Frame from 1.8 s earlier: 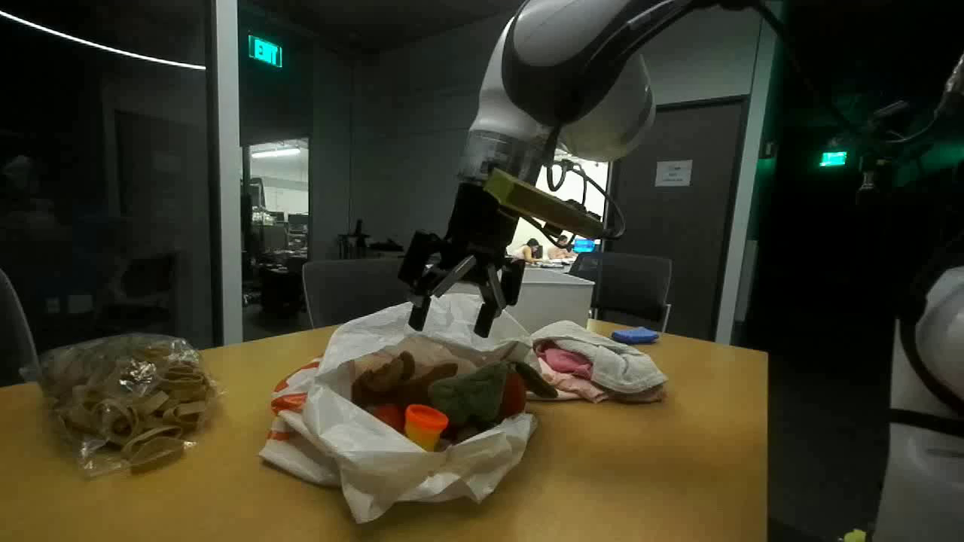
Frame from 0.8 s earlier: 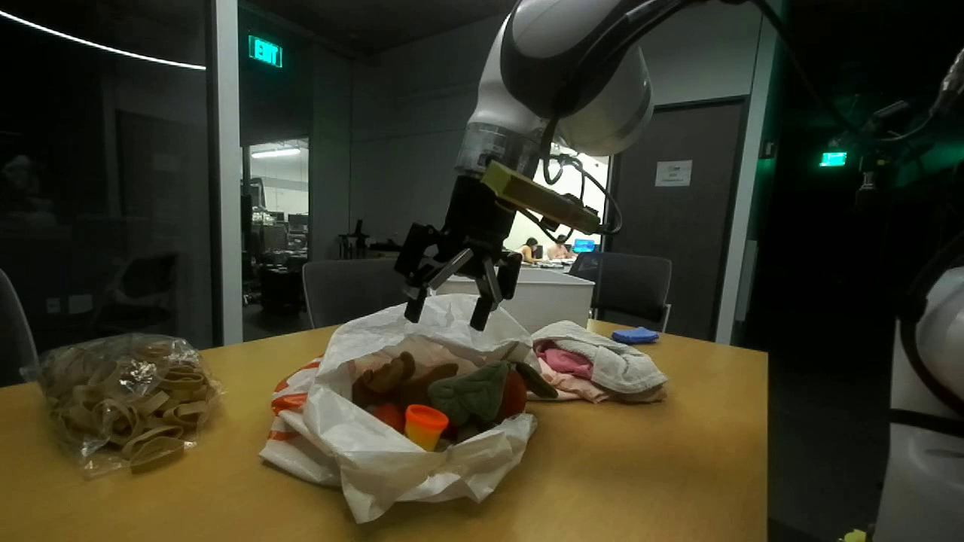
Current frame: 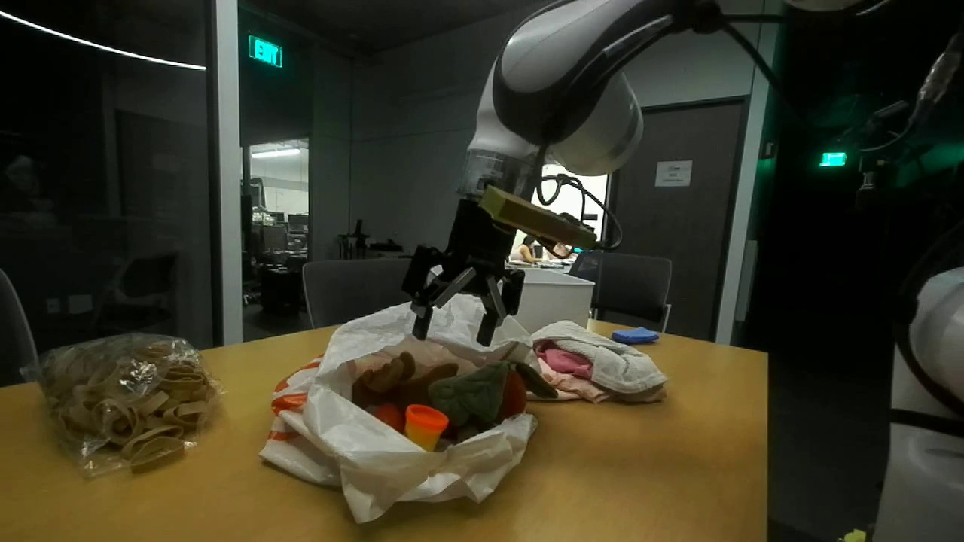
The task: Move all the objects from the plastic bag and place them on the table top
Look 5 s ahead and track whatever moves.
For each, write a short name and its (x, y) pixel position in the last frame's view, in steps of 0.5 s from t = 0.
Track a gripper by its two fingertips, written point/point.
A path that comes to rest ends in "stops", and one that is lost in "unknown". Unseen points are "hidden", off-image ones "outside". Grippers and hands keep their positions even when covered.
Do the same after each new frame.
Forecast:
plush radish with green leaves: (490, 391) (494, 396) (515, 397) (532, 389) (556, 365) (600, 318) (614, 316) (602, 348) (603, 390) (604, 417) (602, 417)
gripper: (480, 342)/(421, 337) (513, 367)/(459, 365) (528, 386)/(485, 390) (516, 388)/(500, 390) (554, 367)/(543, 368) (602, 301)/(593, 303) (610, 300)/(601, 302) (611, 331)/(585, 333) (577, 314)/(527, 310) (540, 351)/(490, 350) (499, 378)/(452, 390)

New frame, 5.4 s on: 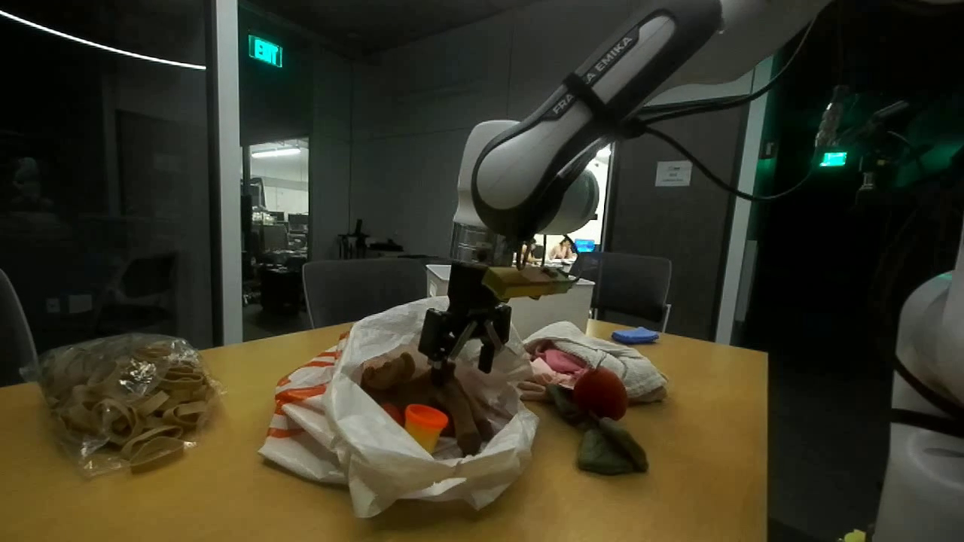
brown plush moose: (428, 393) (422, 394) (421, 393) (444, 382) (479, 362) (545, 315) (565, 277) (595, 289) (599, 305) (621, 299) (630, 285)
yellow tub with orange lid: (425, 429) (421, 425) (418, 425) (429, 428) (445, 434) (462, 446) hidden hidden (471, 416) stops
white plastic bag with orange print: (404, 406) (399, 406) (396, 406) (396, 406) (399, 404) (422, 383) (428, 364) (445, 366) (431, 378) stops
gripper: (482, 370)/(440, 383) (467, 391)/(427, 399) (450, 400)/(434, 403) (456, 392)/(451, 392) (532, 361)/(525, 363) (586, 305)/(580, 308) (605, 266)/(599, 269) (631, 281)/(626, 283) (641, 296)/(635, 298) (659, 283)/(652, 286) (666, 269)/(659, 272)

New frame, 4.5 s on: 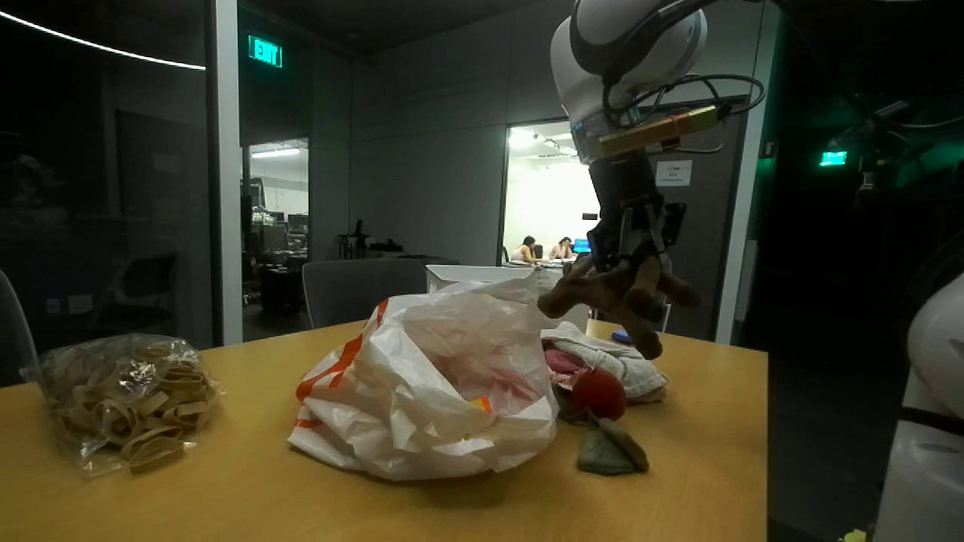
brown plush moose: (622, 298) (631, 284) (647, 330) (663, 378) stops
yellow tub with orange lid: (471, 416) (471, 416) (471, 416) (471, 416) (471, 416) (471, 416) (471, 416) (473, 416) (468, 412) (455, 396) (459, 363)
gripper: (660, 283)/(653, 285) (666, 268)/(659, 271) (648, 261)/(613, 271) (616, 274)/(560, 279) (551, 326)/(490, 325) (509, 377)/(450, 390) (505, 379)/(453, 392) (505, 400)/(457, 414) (484, 406)/(462, 412) (461, 396)/(455, 397) (471, 362)/(465, 364)

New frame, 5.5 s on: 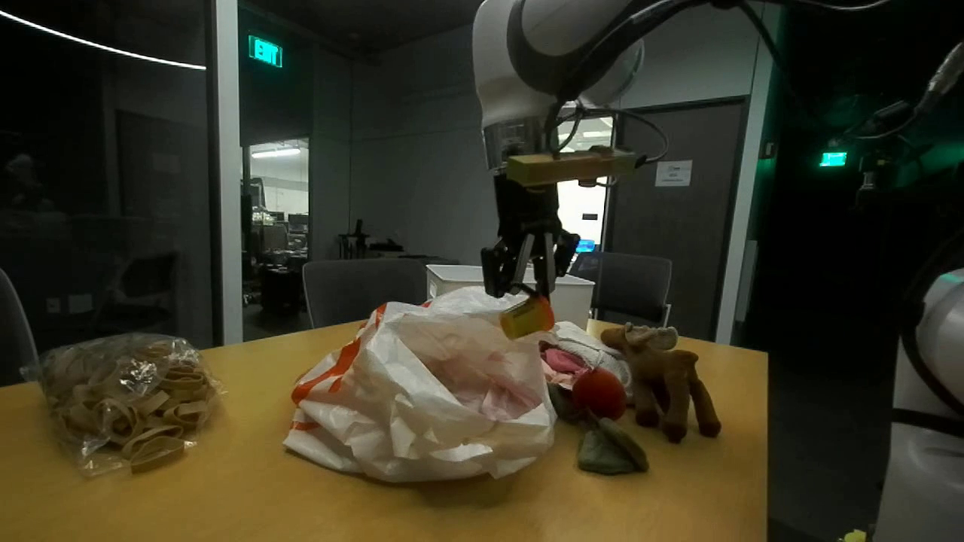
yellow tub with orange lid: (527, 318) (558, 382) (577, 420) stops
white plastic bag with orange print: (423, 388) (422, 389) (422, 390) (422, 390) (422, 390) (420, 392) (411, 394) (401, 397) (395, 398) stops
gripper: (542, 312)/(536, 314) (598, 301)/(592, 302) (592, 318)/(566, 320) (538, 341)/(483, 342) (502, 392)/(450, 396) (453, 415)/(405, 427) (435, 419)/(401, 434) (422, 422)/(400, 435) (414, 403)/(378, 432) (401, 413)/(377, 437) (397, 416)/(379, 432)

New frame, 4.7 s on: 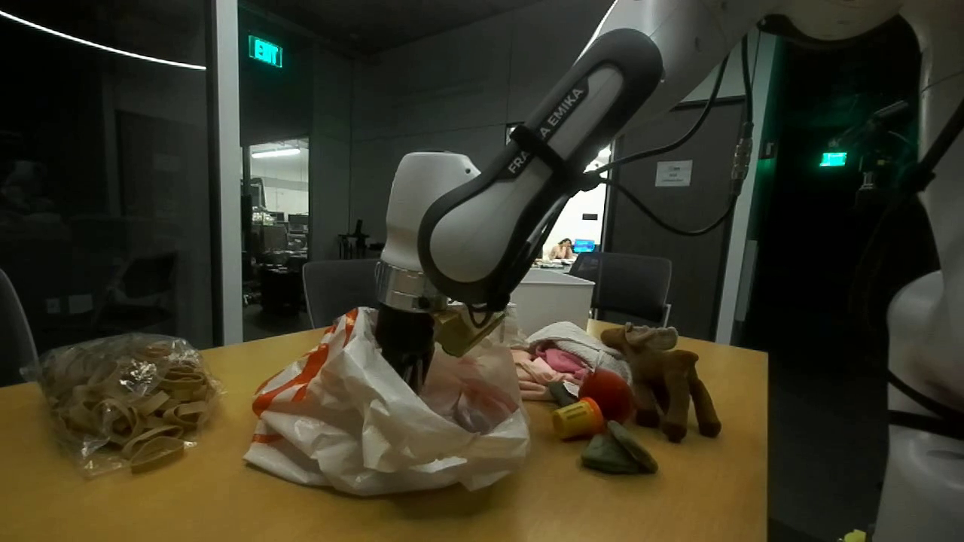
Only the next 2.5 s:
small red toy fruit: hidden hidden hidden (547, 319) (568, 339) (569, 362)
gripper: (398, 418)/(380, 435) (399, 408)/(381, 424) (480, 373)/(460, 388) (555, 327)/(529, 337) (592, 345)/(566, 350) (586, 369)/(563, 373)

